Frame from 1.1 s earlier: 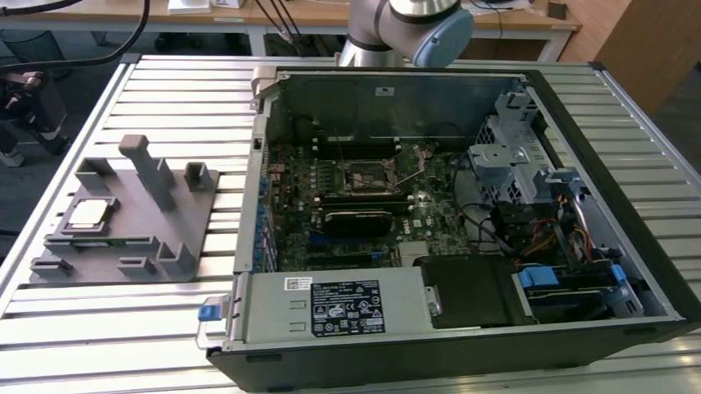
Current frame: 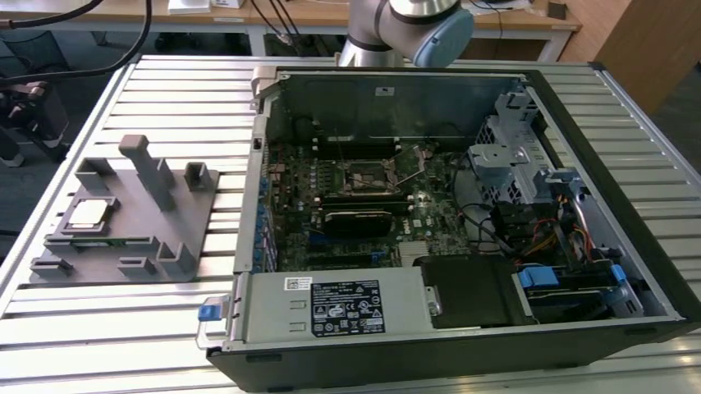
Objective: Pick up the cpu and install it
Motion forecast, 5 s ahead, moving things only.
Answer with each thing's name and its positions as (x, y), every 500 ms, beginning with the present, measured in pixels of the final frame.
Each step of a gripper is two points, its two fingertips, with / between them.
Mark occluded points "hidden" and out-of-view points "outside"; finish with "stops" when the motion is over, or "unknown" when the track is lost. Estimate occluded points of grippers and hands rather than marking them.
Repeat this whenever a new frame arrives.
gripper: (66, 167)/(23, 165) (68, 170)/(25, 168) (68, 173)/(25, 173) (69, 174)/(26, 174) (69, 176)/(26, 176) (70, 179)/(27, 180) (70, 184)/(27, 185) (70, 186)/(27, 188) (70, 188)/(27, 189) stops

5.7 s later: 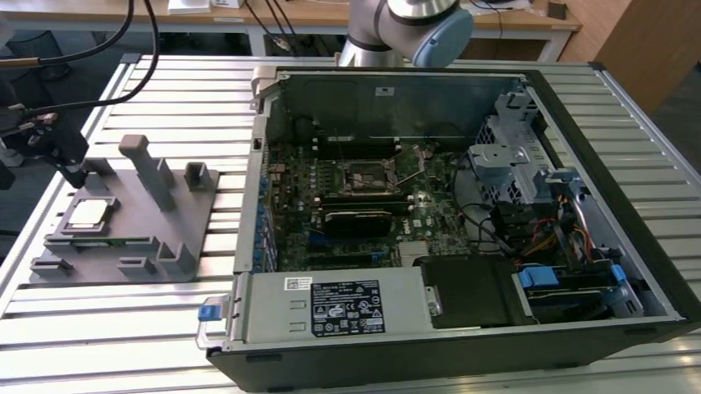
gripper: (82, 193)/(23, 195) (87, 192)/(26, 194) (91, 194)/(31, 195) (92, 197)/(33, 200) (93, 200)/(35, 203) (95, 201)/(38, 204) (97, 203)/(41, 206) (99, 205)/(44, 208) (102, 208)/(48, 209) (105, 211)/(52, 213) (108, 214)/(55, 215)

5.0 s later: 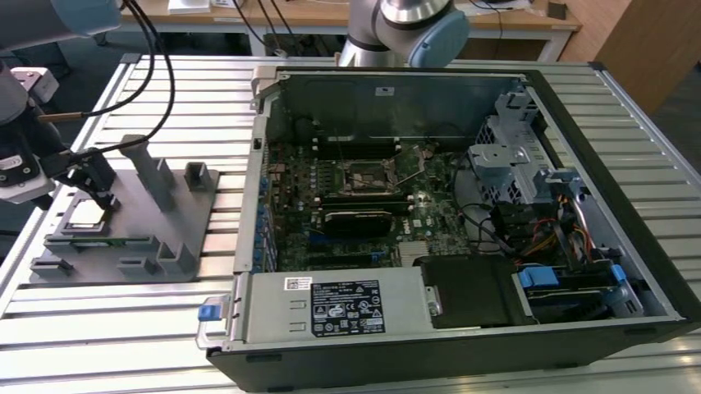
gripper: (108, 214)/(55, 215) (108, 215)/(57, 216) (111, 219)/(61, 218) (112, 222)/(65, 221) stops

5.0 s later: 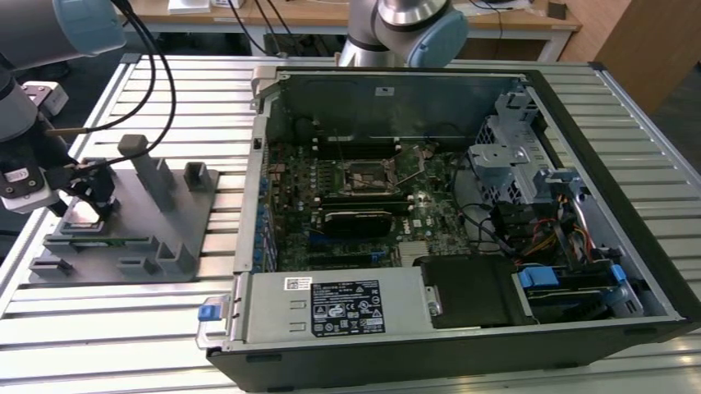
silver CPU chip: (89, 212) (86, 212) (85, 212) (84, 212) (83, 211) (82, 210) (80, 209) (77, 206) (72, 201) (68, 197) (67, 195)
gripper: (107, 222)/(69, 222) (106, 222)/(69, 222) (104, 222)/(71, 222) (104, 223)/(71, 222) (104, 223)/(71, 223) (102, 223)/(73, 223) (100, 220)/(70, 220) (97, 217)/(66, 216) (92, 211)/(61, 211) (87, 205)/(56, 205) (87, 204)/(55, 204)

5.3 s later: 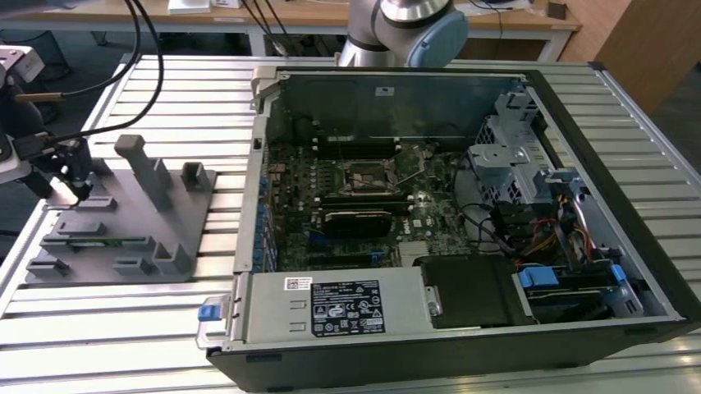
silver CPU chip: (67, 195) (64, 193) (60, 190) (57, 187) (55, 185) (52, 182) (47, 178) (43, 175) (40, 172) (36, 169) (32, 165)
gripper: (86, 204)/(55, 204) (85, 203)/(53, 203) (82, 199)/(50, 199) (81, 197)/(48, 197) (79, 195)/(46, 195) (77, 192)/(44, 192) (74, 189)/(40, 189) (71, 186)/(37, 185) (68, 182)/(34, 182) (66, 179)/(31, 179) (63, 175)/(27, 175)

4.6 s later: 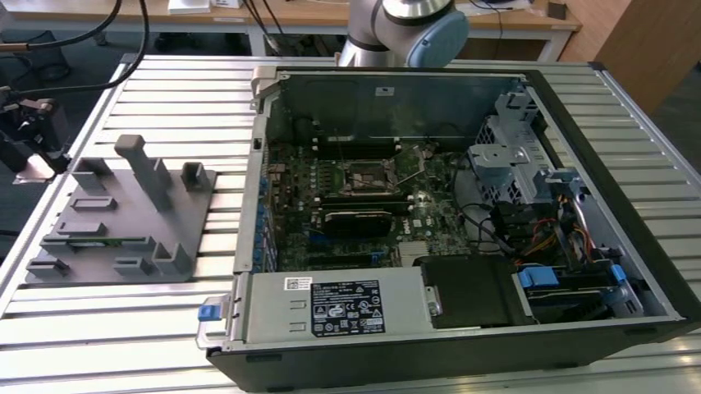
silver CPU chip: (35, 169) (31, 164) (27, 161) (25, 158) (22, 155) (20, 152) (18, 149) (14, 145) (11, 141) (7, 136) (4, 134)
gripper: (65, 179)/(30, 178) (62, 175)/(27, 174) (59, 171)/(23, 171) (56, 168)/(20, 167) (54, 164)/(17, 164) (51, 161)/(15, 161) (50, 159)/(13, 158) (47, 156)/(10, 155) (44, 152)/(7, 152) (41, 148)/(3, 147) (38, 144)/outside

